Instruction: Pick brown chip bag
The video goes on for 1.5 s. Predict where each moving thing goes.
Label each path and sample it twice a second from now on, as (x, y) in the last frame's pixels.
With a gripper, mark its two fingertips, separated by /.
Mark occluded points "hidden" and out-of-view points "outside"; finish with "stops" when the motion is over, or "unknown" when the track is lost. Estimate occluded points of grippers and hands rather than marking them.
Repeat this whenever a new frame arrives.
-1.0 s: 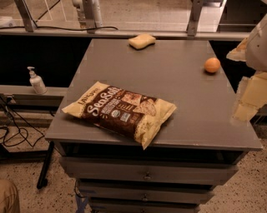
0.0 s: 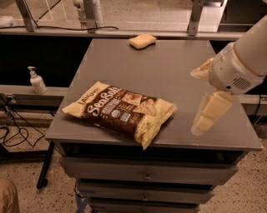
brown chip bag: (120, 112) (120, 112) (119, 111) (112, 107)
robot gripper: (191, 74)/(196, 132) (164, 83)/(164, 136) (143, 92)/(140, 136) (135, 97)/(132, 126)

